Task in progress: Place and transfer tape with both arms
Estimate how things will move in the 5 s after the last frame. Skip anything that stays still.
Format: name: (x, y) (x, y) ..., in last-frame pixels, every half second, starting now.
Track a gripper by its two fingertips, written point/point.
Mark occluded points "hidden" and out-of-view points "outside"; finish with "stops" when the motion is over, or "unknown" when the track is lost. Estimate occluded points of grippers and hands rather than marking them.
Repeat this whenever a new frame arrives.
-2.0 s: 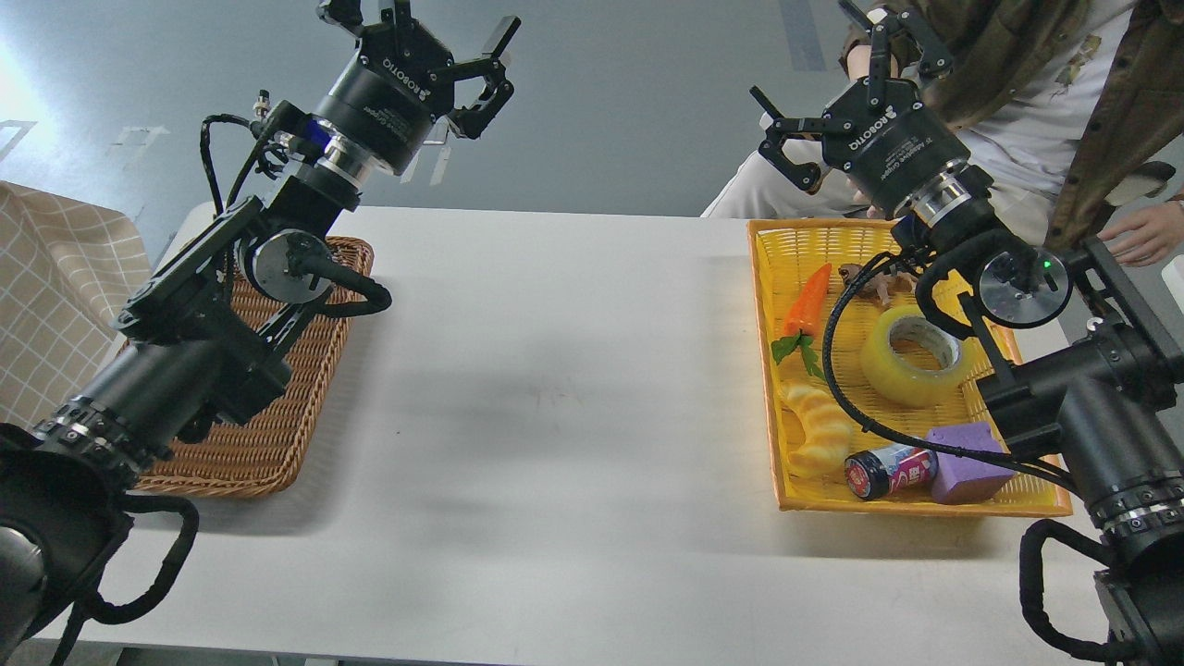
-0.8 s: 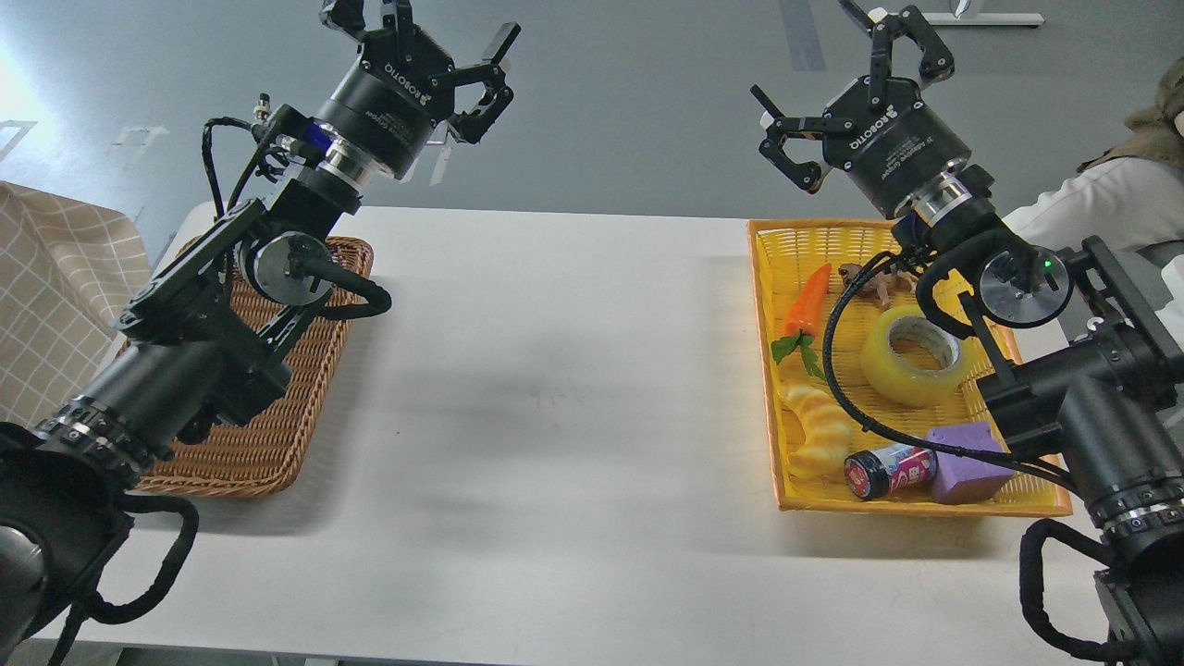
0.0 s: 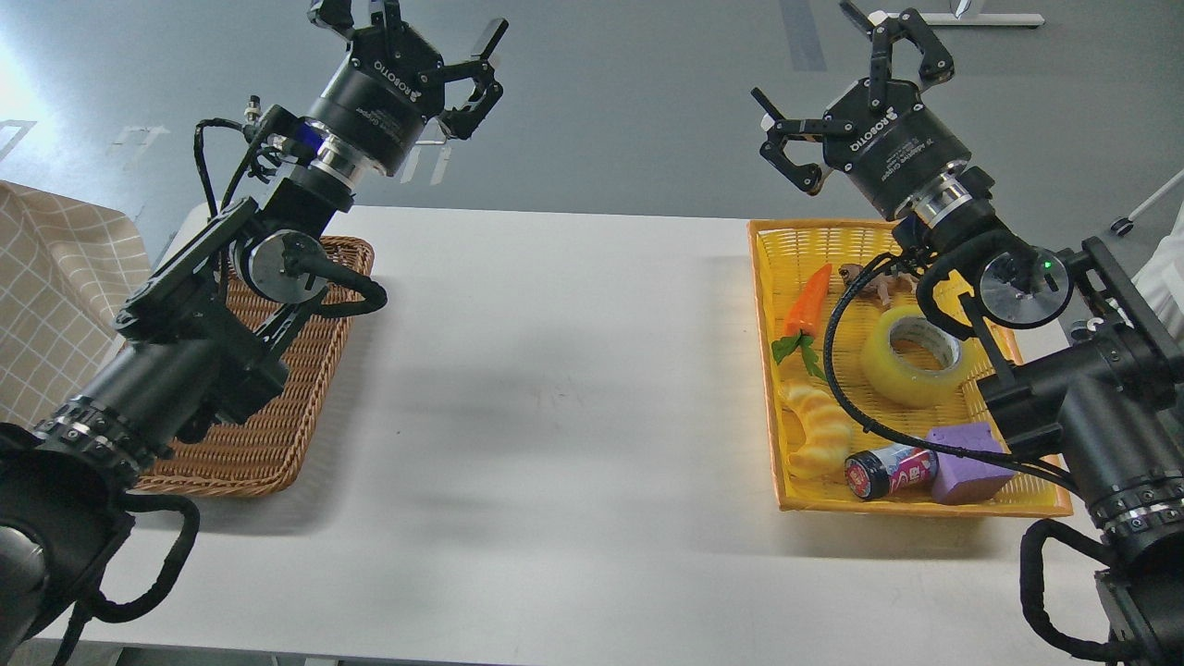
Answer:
robot's right gripper: (843, 8)/(761, 87) outside/(762, 79) outside/(762, 78) outside/(772, 75) outside/(825, 91) (866, 92)/(886, 169) (920, 154)/(986, 186) (969, 231)/(1049, 243) (961, 275)/(1035, 285) (963, 316)/(1026, 325) (948, 327)/(1001, 336)

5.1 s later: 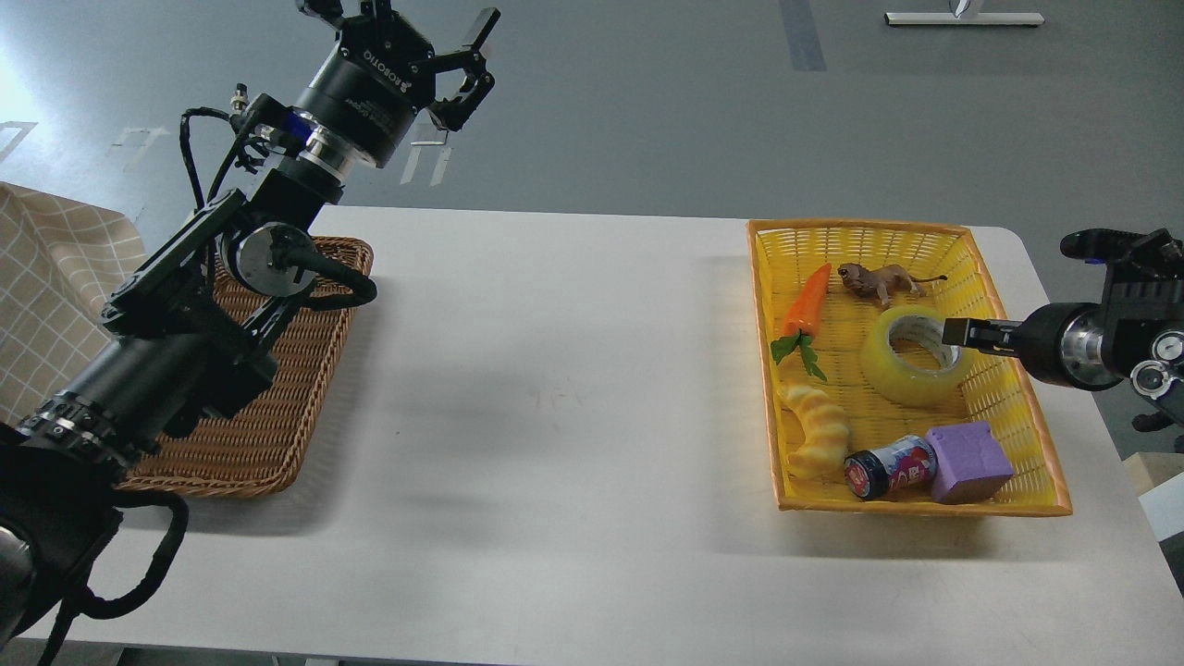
yellow tape roll: (916, 355) (916, 355) (910, 355) (908, 355) (899, 337) (859, 235) (707, 252) (610, 308) (585, 341) (605, 343) (611, 351)
robot's right gripper: (945, 330)/(998, 339) (933, 339)/(985, 349) (914, 343)/(962, 354) (939, 362)/(941, 362) (935, 337)/(935, 337) (905, 235)/(905, 235) (744, 235)/(744, 235) (632, 295)/(632, 295) (624, 329)/(624, 329) (651, 326)/(651, 326) (643, 333)/(643, 333)

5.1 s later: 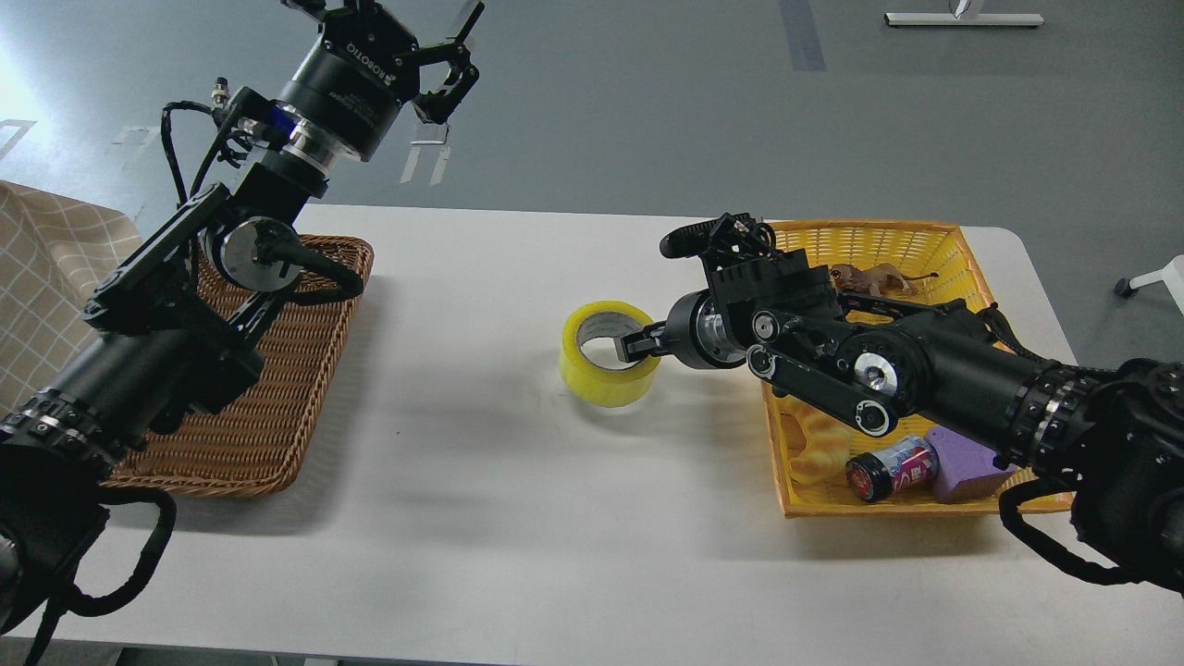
yellow tape roll: (610, 353) (616, 364) (621, 370) (622, 380) stops
robot's left gripper: outside outside outside outside outside outside/(469, 2) outside/(468, 10) outside/(459, 2) outside outside outside/(436, 4)
robot's right gripper: (644, 340)/(644, 340) (649, 352)/(649, 352) (647, 358)/(660, 355) (636, 361)/(667, 353) (615, 343)/(675, 329) (635, 249)/(704, 245) (707, 90)/(763, 128) outside/(905, 31) outside outside outside/(895, 24)

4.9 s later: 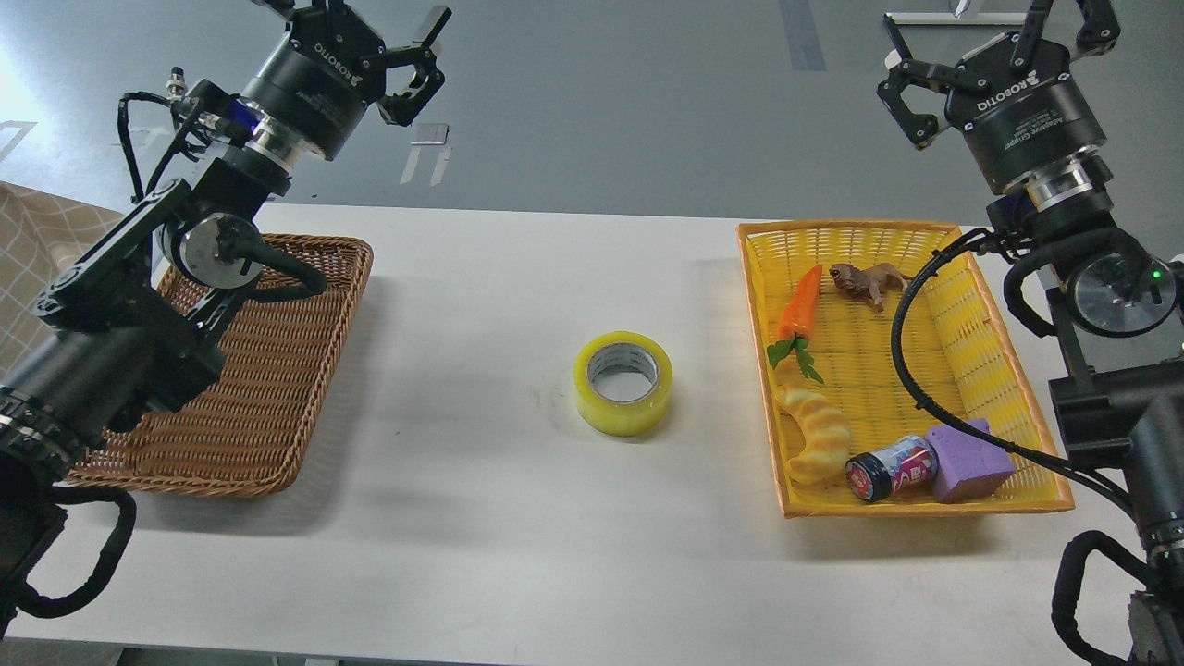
robot's left gripper: outside/(436, 4) outside/(451, 9) outside (644, 77)/(594, 81) (696, 251)/(645, 196) (668, 285)/(617, 228) (660, 342)/(614, 285) (654, 355)/(608, 300) (653, 369)/(608, 313) (635, 367)/(592, 316) (622, 372)/(582, 330)
robot's right gripper: outside/(896, 13) outside/(900, 37) outside/(904, 51) (1013, 33)/(909, 97) (1025, 97)/(926, 154) (1025, 102)/(927, 158) (1024, 115)/(927, 170) (1024, 119)/(928, 174) (1024, 125)/(928, 179) stops

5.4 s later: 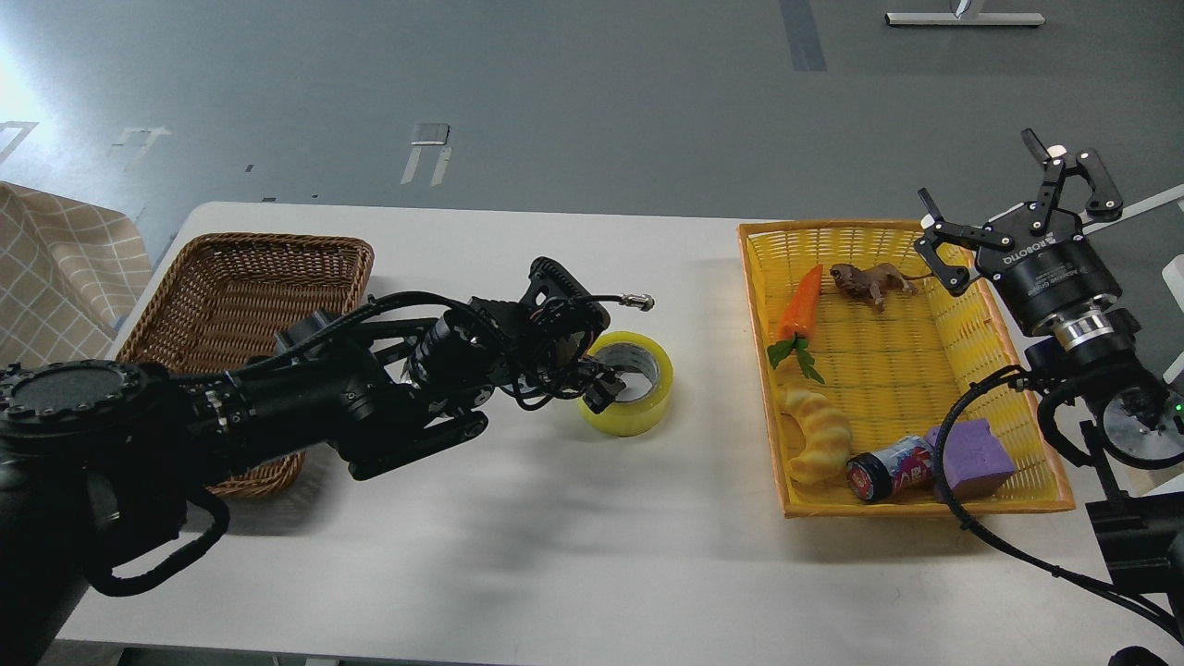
yellow tape roll: (623, 383) (595, 365) (506, 292) (417, 219) (311, 218) (245, 276) (216, 332) (233, 343) (238, 348) (238, 352) (240, 357)
robot's left gripper: (616, 367)/(596, 345) (623, 366)/(623, 366) (601, 259)/(601, 259) (444, 177)/(444, 177) (267, 189)/(267, 189) (217, 251)/(217, 251) (181, 311)/(181, 311) (210, 324)/(210, 324) (209, 330)/(209, 330) (221, 332)/(190, 325) (239, 313)/(176, 307)

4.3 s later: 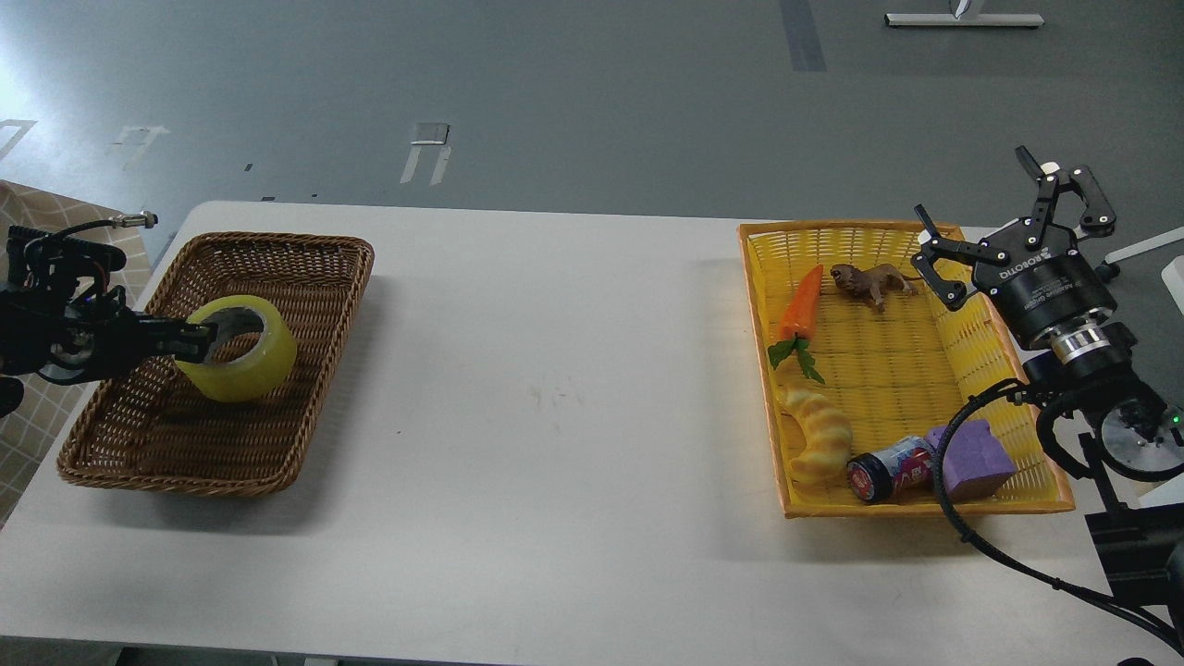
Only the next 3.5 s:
robot's left gripper: (211, 329)/(203, 327) (235, 331)/(175, 319) (241, 167)/(184, 190) outside outside outside/(452, 14) outside/(500, 69) unknown
robot's right gripper: (1017, 153)/(925, 205) (1019, 154)/(926, 205) (1020, 148)/(926, 200) (1039, 127)/(942, 183) (1073, 19)/(967, 93) outside/(900, 62) (880, 6)/(800, 90) unknown

